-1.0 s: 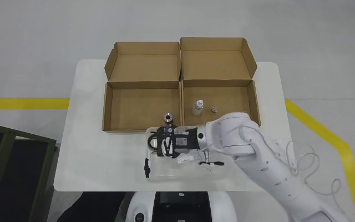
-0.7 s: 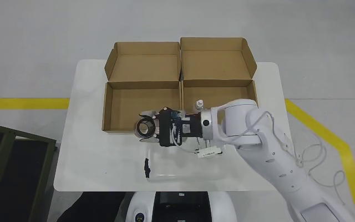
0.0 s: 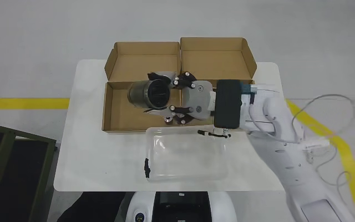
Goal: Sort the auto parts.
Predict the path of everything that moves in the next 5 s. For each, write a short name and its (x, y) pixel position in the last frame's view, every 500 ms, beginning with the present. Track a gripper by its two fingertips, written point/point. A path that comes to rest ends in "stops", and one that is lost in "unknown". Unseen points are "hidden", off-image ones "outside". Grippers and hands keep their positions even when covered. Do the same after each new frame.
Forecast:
dark metal cylindrical sleeve: (149, 94) (154, 92) (159, 89) (141, 94) (143, 98) (148, 105) (151, 109) (153, 111) (156, 115) stops
robot's right gripper: (147, 109)/(150, 76) (169, 109)/(175, 72) (157, 104)/(162, 71) (137, 104)/(140, 80) (138, 106)/(142, 89) (143, 113)/(147, 99) (147, 115)/(151, 102) (148, 117)/(153, 105) (149, 120)/(155, 103) (144, 120)/(155, 89) (159, 118)/(175, 82)

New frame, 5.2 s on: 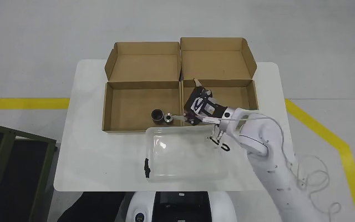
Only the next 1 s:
robot's right gripper: (172, 118)/(193, 82) (204, 127)/(234, 96) (223, 139)/(260, 113)

